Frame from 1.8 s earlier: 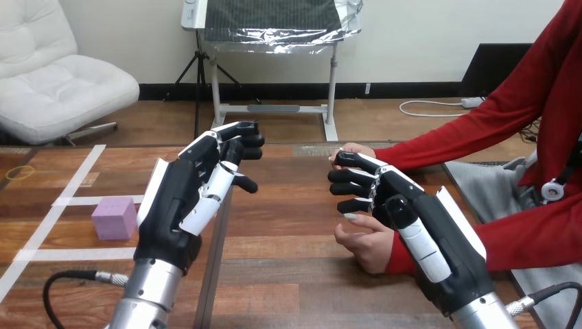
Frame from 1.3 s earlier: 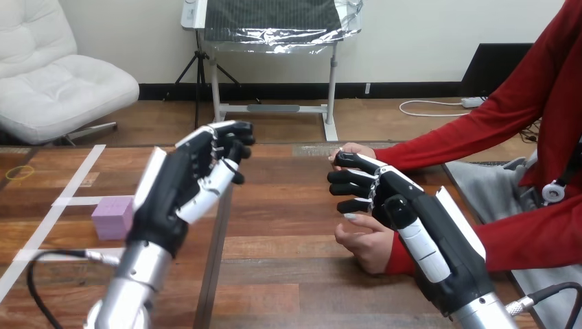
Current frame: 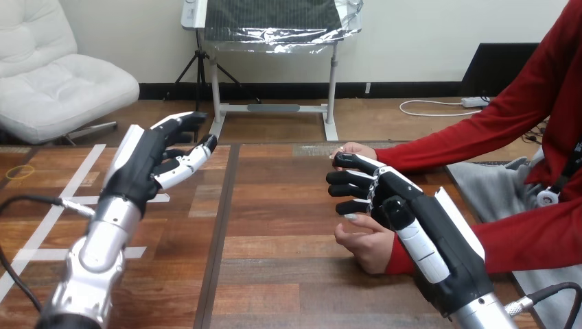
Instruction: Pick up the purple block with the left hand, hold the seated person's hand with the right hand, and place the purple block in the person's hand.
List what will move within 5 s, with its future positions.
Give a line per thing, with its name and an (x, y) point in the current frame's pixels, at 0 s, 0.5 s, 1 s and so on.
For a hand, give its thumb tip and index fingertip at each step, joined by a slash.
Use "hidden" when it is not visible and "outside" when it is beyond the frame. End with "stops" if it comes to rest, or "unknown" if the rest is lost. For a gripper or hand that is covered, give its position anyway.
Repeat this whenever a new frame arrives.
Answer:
left robot hand: (214, 137)/(205, 116) (208, 150)/(191, 124) (203, 163)/(183, 135) (197, 163)/(176, 136) (187, 167)/(163, 137) (173, 176)/(147, 145) (163, 184)/(134, 152) (153, 192)/(121, 160) (150, 195)/(117, 165) (154, 196)/(121, 168) (157, 197)/(123, 169)

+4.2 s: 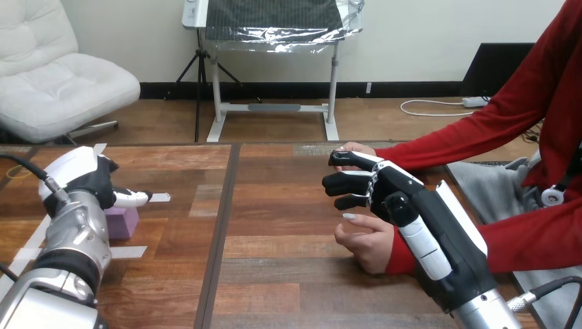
left robot hand: (151, 195)/(117, 166) (156, 197)/(123, 169) (157, 197)/(123, 169) (159, 199)/(124, 170) (160, 207)/(123, 177) (159, 213)/(121, 185) (160, 216)/(120, 190) (162, 218)/(120, 194) (163, 219)/(121, 196) stops
right robot hand: (395, 198)/(329, 159) (395, 198)/(329, 159) (397, 198)/(329, 159) (398, 198)/(329, 159) (398, 198)/(328, 159) (398, 199)/(327, 161) (398, 200)/(326, 161) (398, 201)/(324, 163) (398, 203)/(323, 166) stops

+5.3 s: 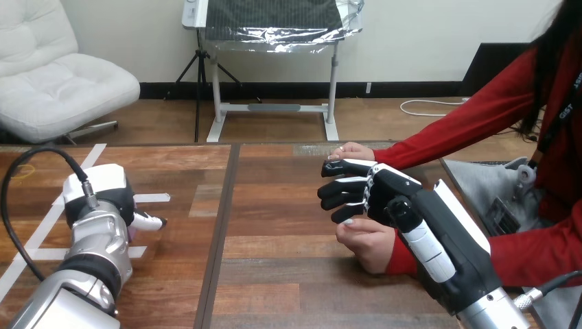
purple block: (115, 220) (116, 222) (120, 224) (125, 226) (128, 227) (131, 228) stops
left robot hand: (166, 223)/(126, 198) (166, 225)/(133, 199) (169, 224)/(139, 197) (171, 219)/(144, 193) (172, 213)/(147, 187) (174, 207)/(148, 180) (175, 204)/(151, 185) (177, 196)/(153, 179) (180, 186)/(153, 164) (185, 181)/(151, 145) (185, 181)/(149, 140)

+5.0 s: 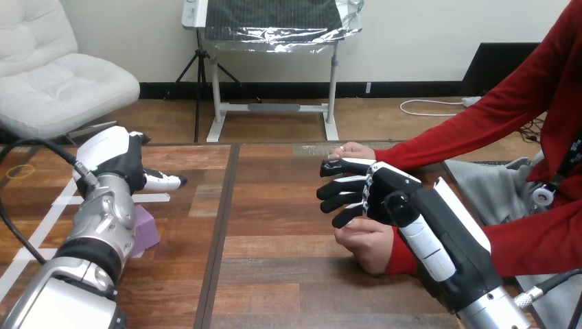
left robot hand: (185, 181)/(149, 140) (190, 204)/(151, 161) (193, 214)/(160, 177) (185, 228)/(165, 200) (179, 233)/(158, 202) (171, 234)/(151, 203) (163, 234)/(145, 207) (162, 235)/(144, 209) (160, 237)/(142, 211) (156, 238)/(137, 212) (154, 242)/(134, 214)

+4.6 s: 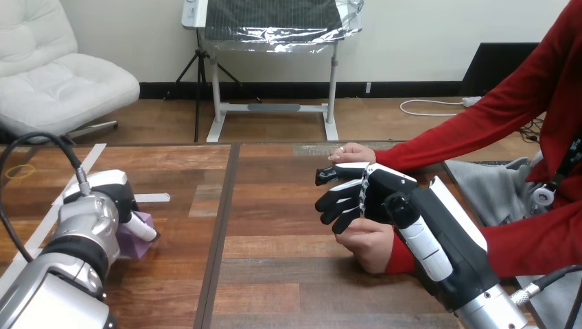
left robot hand: (156, 238)/(136, 213) (153, 243)/(134, 214) (151, 247)/(131, 215) (151, 249)/(131, 216) (152, 246)/(135, 216) (153, 242)/(138, 215) (155, 241)/(139, 215) (157, 241)/(139, 214) (159, 241)/(140, 214) (160, 240)/(142, 213) (162, 236)/(145, 211)

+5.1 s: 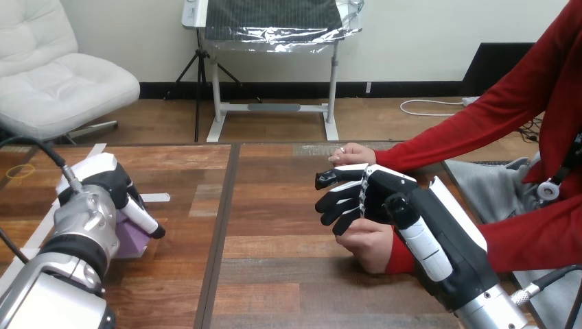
purple block: (127, 234) (147, 226) (166, 218) (172, 214) (176, 212) stops
left robot hand: (162, 235)/(145, 211) (175, 206)/(156, 183) (188, 176)/(167, 155) (185, 164)/(164, 146) (179, 157)/(158, 142) (177, 158)/(155, 141) (182, 171)/(158, 143) (186, 185)/(161, 146) (188, 194)/(162, 143) (194, 188)/(166, 141) (197, 189)/(166, 147)
right robot hand: (393, 200)/(316, 181) (392, 200)/(316, 181) (391, 201)/(316, 181) (391, 199)/(323, 180) (390, 196)/(332, 179) (390, 195)/(337, 178) (390, 195)/(336, 178) (390, 195)/(336, 178) stops

